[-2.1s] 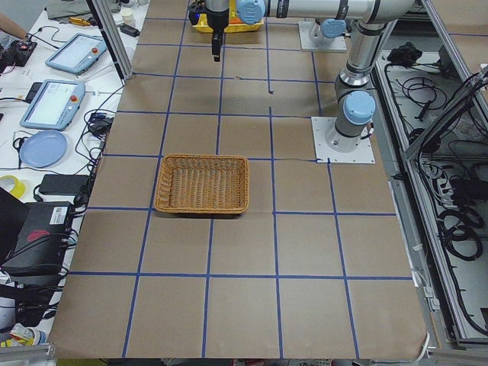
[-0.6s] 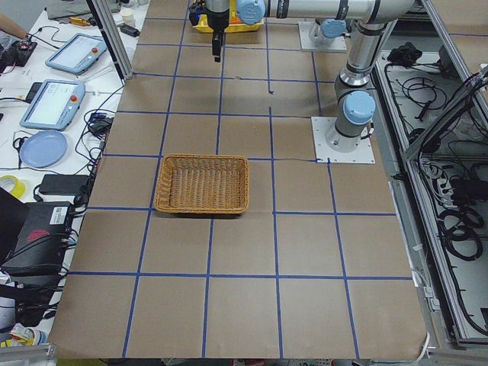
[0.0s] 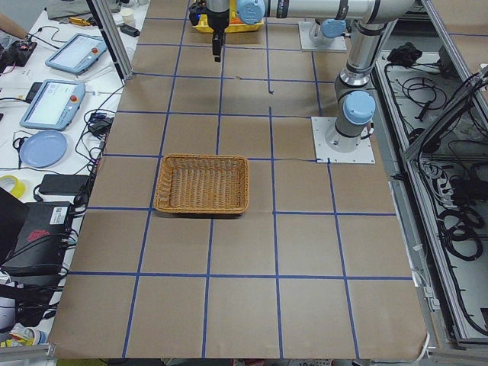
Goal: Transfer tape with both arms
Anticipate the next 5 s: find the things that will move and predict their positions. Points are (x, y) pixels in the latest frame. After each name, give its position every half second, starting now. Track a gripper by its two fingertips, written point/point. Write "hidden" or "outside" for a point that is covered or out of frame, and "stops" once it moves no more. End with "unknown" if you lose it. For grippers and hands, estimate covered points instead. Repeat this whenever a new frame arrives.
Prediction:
robot's right gripper: outside outside outside (215, 1)/outside (215, 13)/(221, 4) (219, 18)/(225, 9) (221, 17)/(223, 13) (216, 7)/(218, 5) (212, 8)/(214, 6) (215, 41)/(217, 39) (228, 72)/(231, 70)

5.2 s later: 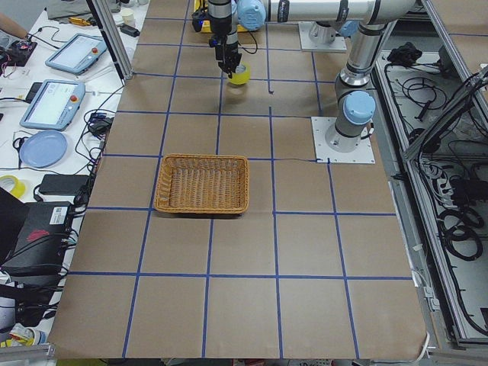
yellow tape roll: (239, 74) (239, 79) (239, 84) (239, 84) (239, 84) (239, 84) (238, 84) (236, 85) (221, 97) (213, 120) (213, 155)
robot's left gripper: (222, 66)/(224, 51) (222, 67)/(225, 52) (224, 67)/(226, 52) (227, 72)/(229, 57) (237, 84)/(237, 69) (240, 91)/(240, 77) (239, 96)/(239, 83) (238, 95)/(237, 90) (226, 102)/(225, 99) (210, 133)/(210, 129) (211, 172)/(212, 167)
robot's right gripper: (231, 78)/(234, 76) (233, 84)/(237, 80) (217, 62)/(228, 53) (212, 21)/(219, 12) (217, 3)/outside outside outside outside stops

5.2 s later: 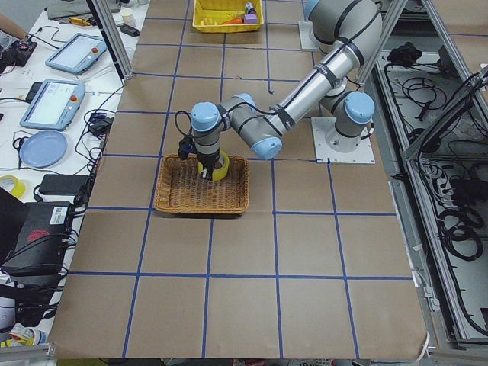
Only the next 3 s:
yellow tape roll: (213, 165) (214, 175) (214, 184) stops
robot's left gripper: (210, 179)/(211, 175) (210, 196)/(212, 192) (206, 201)/(210, 190) (186, 151)/(194, 135) (207, 85)/(208, 70) (229, 60)/(227, 44) (231, 61)/(231, 45)

